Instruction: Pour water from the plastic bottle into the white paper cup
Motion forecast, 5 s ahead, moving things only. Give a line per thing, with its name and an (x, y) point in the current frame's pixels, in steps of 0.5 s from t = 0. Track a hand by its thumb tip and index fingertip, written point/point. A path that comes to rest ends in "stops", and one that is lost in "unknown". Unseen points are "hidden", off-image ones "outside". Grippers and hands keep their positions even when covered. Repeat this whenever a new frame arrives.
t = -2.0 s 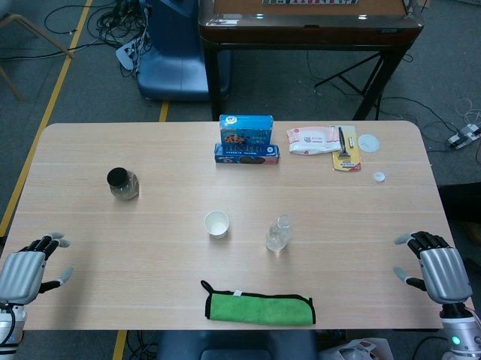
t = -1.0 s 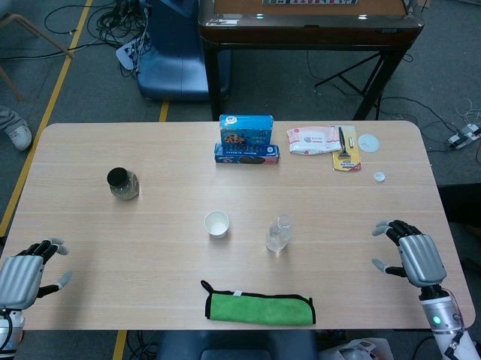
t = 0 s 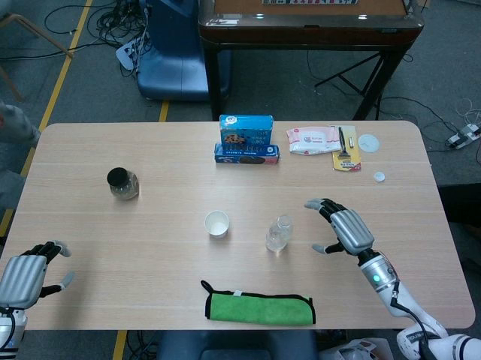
clear plastic bottle: (279, 233) (279, 233) (279, 233) (279, 233) (277, 234) (276, 235) (276, 232) (280, 224) (281, 211) (273, 200) (263, 195)
left robot hand: (73, 273)/(70, 254) (62, 268)/(57, 254) (56, 265)/(49, 254) (52, 265)/(45, 255) (50, 264)/(42, 256) (48, 264)/(39, 256) (48, 264)/(40, 255) (49, 265)/(41, 255) (51, 265)/(43, 256) (53, 265)/(45, 256) (55, 265)/(48, 256)
right robot hand: (313, 246)/(305, 205) (293, 246)/(283, 207) (285, 248)/(273, 210) (280, 249)/(268, 212) (275, 249)/(265, 218) (271, 250)/(264, 223) (270, 246)/(265, 222) (272, 237)/(268, 214) (273, 224)/(270, 200) (269, 213)/(265, 189) (261, 208)/(255, 185)

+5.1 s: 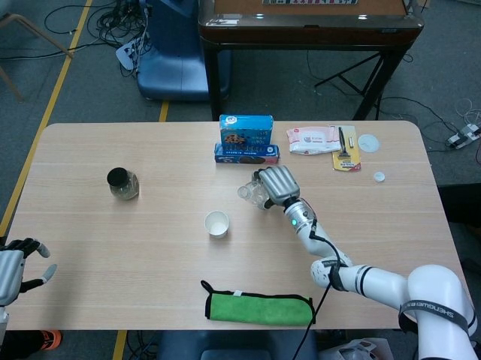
clear plastic bottle: (261, 193) (262, 190) (261, 187) (261, 187) (264, 185) (265, 183) (258, 185) (252, 186) stops
right robot hand: (260, 207)/(253, 184) (263, 201)/(256, 181) (264, 200)/(257, 179) (263, 197)/(256, 178) (265, 194)/(256, 178) (265, 192)/(256, 176) (258, 194)/(249, 178) (253, 195)/(242, 180) stops

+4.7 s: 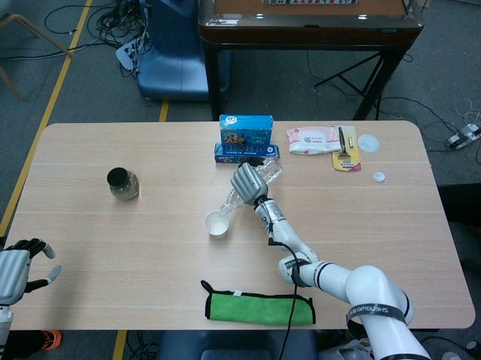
clear plastic bottle: (253, 184) (254, 183) (254, 182) (252, 184) (250, 191) (261, 196) (276, 201) (285, 204) (288, 207) (289, 210) (288, 211)
right robot hand: (253, 193)/(243, 178) (254, 193)/(243, 178) (254, 193)/(243, 178) (253, 194)/(242, 179) (251, 200)/(240, 183) (264, 207)/(256, 187) (275, 215)/(268, 191) (280, 217)/(276, 193) (280, 220)/(278, 195) (281, 223)/(280, 198) (284, 225)/(281, 194)

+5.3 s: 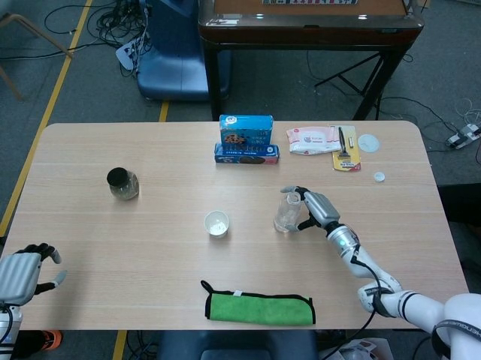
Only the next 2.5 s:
clear plastic bottle: (288, 212) (295, 220) stops
left robot hand: (65, 272)/(59, 263) (71, 274)/(65, 264) (69, 272)/(63, 263) (71, 270)/(65, 262) (77, 268)/(70, 260) (82, 268)/(75, 260)
right robot hand: (286, 227)/(281, 191) (304, 231)/(298, 193) (319, 237)/(312, 197) (356, 249)/(352, 207) (387, 268)/(387, 225) (395, 279)/(395, 235)

